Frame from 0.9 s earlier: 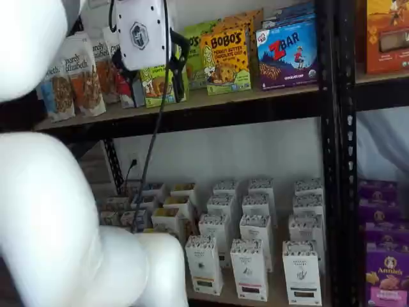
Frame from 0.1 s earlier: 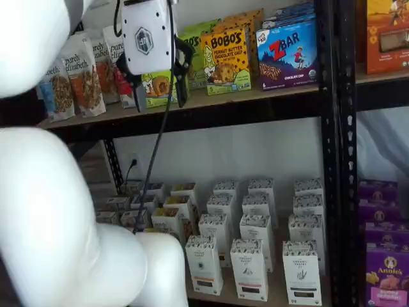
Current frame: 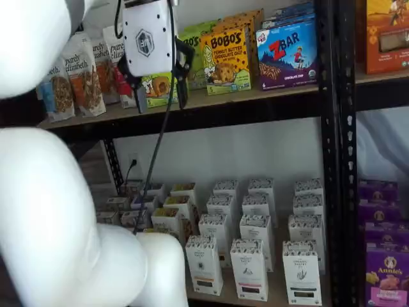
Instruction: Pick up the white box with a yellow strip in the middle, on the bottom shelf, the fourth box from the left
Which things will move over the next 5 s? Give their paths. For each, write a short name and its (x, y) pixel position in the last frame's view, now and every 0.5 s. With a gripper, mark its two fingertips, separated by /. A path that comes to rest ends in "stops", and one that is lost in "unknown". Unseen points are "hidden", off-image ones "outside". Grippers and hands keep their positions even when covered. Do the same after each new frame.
gripper: (144, 104)/(182, 100) (148, 114)/(184, 111) (153, 130)/(187, 126) (154, 151)/(186, 148) (157, 166)/(188, 164) (158, 186)/(187, 185) (158, 200)/(185, 199) (158, 210)/(184, 210) (164, 214)/(188, 214) (168, 220)/(191, 220) (169, 229)/(191, 229)

